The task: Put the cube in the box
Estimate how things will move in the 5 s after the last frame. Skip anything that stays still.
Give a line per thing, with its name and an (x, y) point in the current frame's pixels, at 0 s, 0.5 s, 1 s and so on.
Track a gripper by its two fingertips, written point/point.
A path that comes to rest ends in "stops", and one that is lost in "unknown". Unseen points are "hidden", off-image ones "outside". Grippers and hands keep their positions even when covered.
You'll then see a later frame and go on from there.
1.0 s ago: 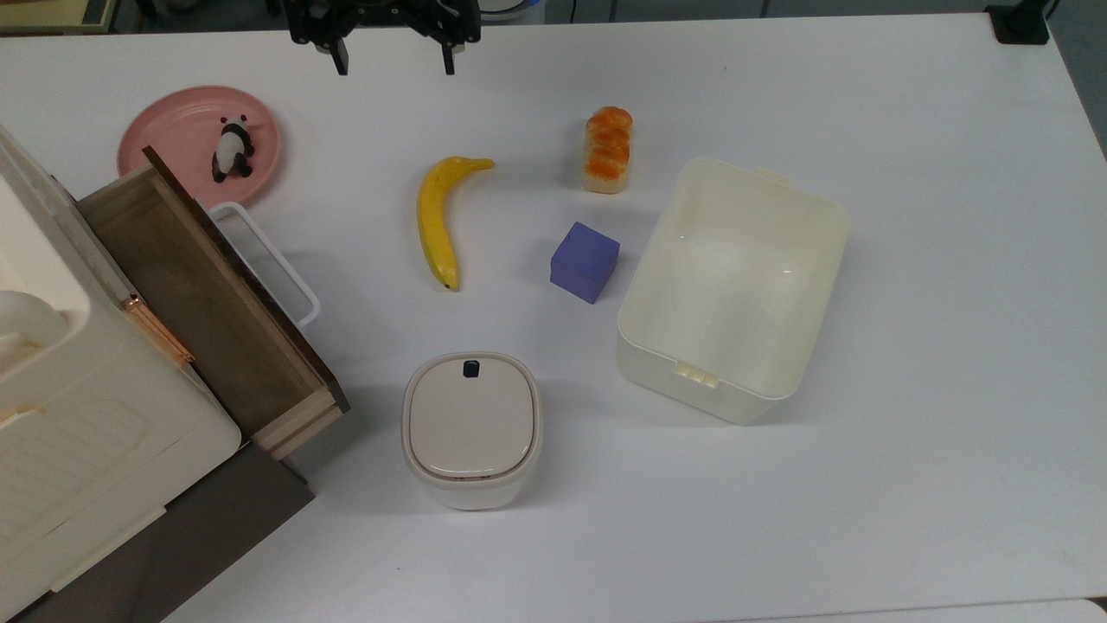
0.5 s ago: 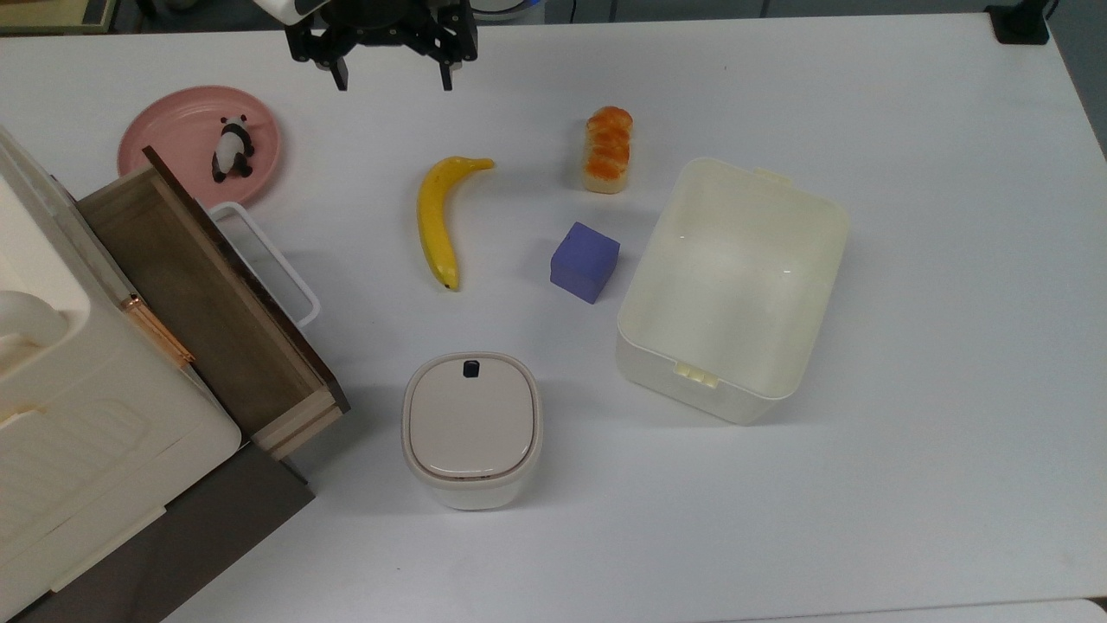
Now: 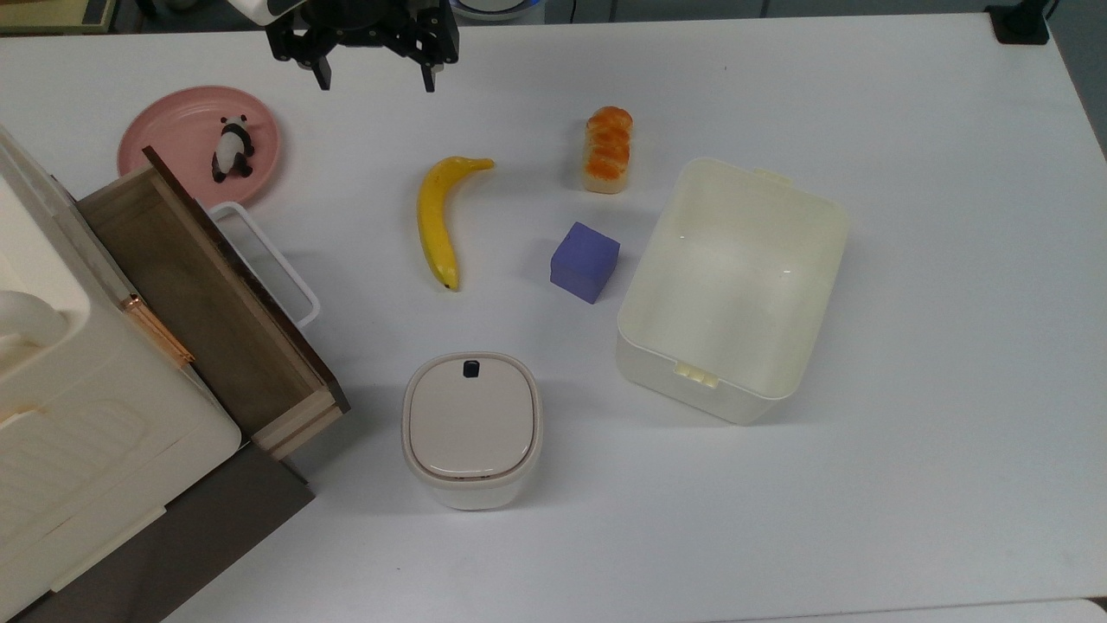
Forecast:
gripper: (329, 79)/(424, 82) (329, 79)/(424, 81) (326, 79)/(421, 81) (324, 79)/(420, 80) (324, 78)/(420, 79) (324, 78)/(420, 79) (325, 79)/(421, 79) (339, 88)/(432, 84) (339, 83)/(432, 72) (350, 81)/(438, 61) (363, 100)/(443, 66)

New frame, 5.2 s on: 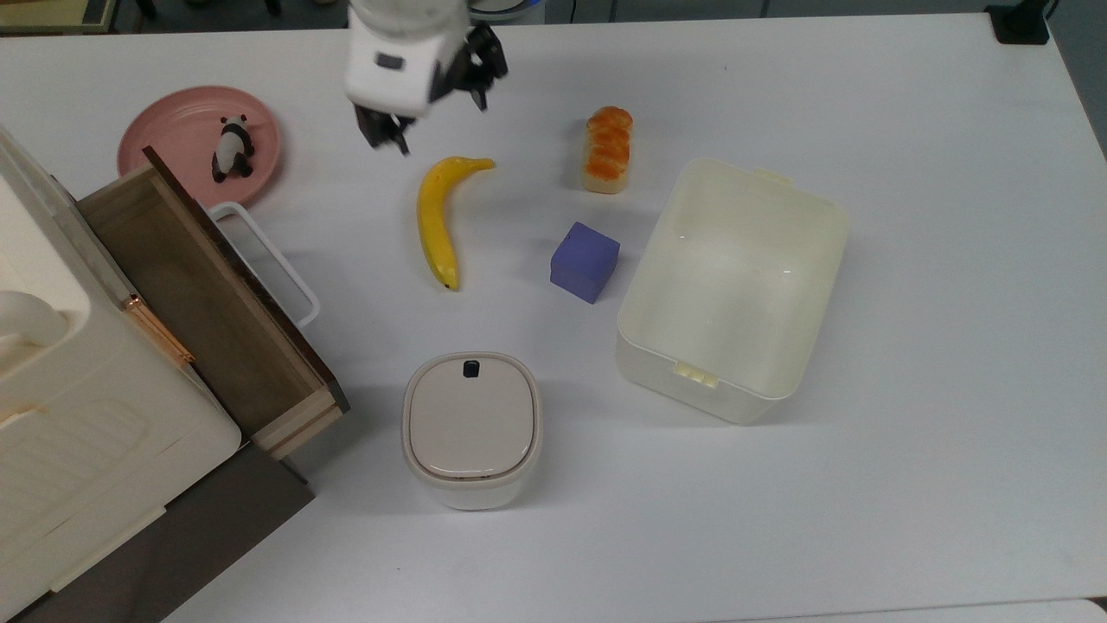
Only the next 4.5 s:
purple cube: (585, 261) (585, 261) (585, 261) (582, 267) (572, 230) (658, 212) (748, 242) (752, 272) stops
gripper: (405, 149)/(477, 109) (489, 246)/(539, 194) (548, 264)/(588, 209) (560, 296)/(594, 252) (532, 248)/(559, 216) (616, 210)/(649, 176) (734, 253)/(783, 206) (659, 194)/(728, 154) (424, 95)/(522, 100) (324, 92)/(418, 109)

